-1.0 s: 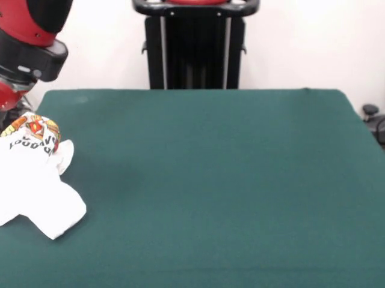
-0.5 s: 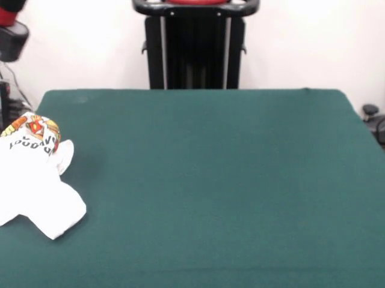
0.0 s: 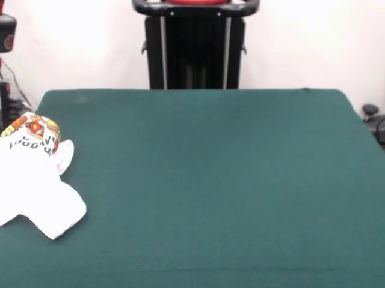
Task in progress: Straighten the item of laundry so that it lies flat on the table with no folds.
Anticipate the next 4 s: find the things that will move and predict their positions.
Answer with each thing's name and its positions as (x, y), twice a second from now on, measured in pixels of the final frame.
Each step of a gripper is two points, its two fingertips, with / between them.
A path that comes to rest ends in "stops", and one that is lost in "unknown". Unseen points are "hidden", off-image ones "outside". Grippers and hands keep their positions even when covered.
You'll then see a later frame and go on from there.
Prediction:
white printed T-shirt: (35, 177) (35, 177) (38, 176) (38, 176) (38, 176) (38, 178) (40, 179) (43, 179) (44, 178)
gripper: outside (10, 140)/(23, 132) (43, 153)/(53, 145) (53, 166)/(62, 157) (70, 209)/(72, 196) (64, 214)/(68, 199) (52, 210)/(66, 198) (88, 212)/(104, 201) (192, 185)/(201, 171)

